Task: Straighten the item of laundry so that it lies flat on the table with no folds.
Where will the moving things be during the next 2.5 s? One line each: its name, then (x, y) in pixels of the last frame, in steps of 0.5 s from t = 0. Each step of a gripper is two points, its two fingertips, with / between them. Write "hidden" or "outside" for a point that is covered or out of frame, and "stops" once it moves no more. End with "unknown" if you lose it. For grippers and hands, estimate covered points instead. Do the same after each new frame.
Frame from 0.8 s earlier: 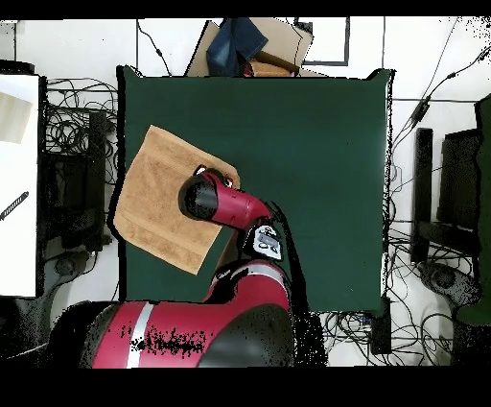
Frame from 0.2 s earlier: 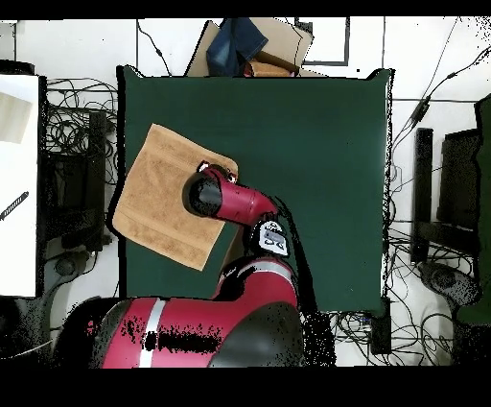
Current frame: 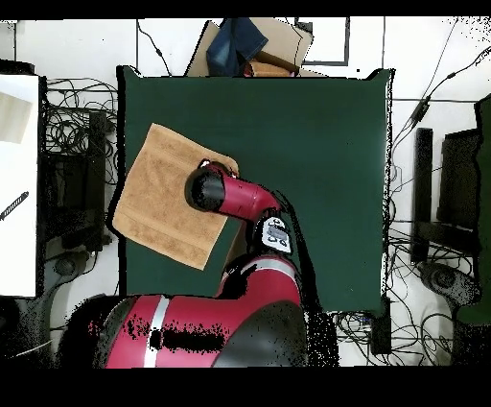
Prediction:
tan towel: (178, 195) (185, 190) (222, 169) (245, 164) stops
gripper: (222, 166)/(222, 166) (231, 157)/(231, 157) (273, 145)/(273, 145) (293, 143)/(299, 145) (287, 137)/(300, 141) (278, 117)/(293, 121)

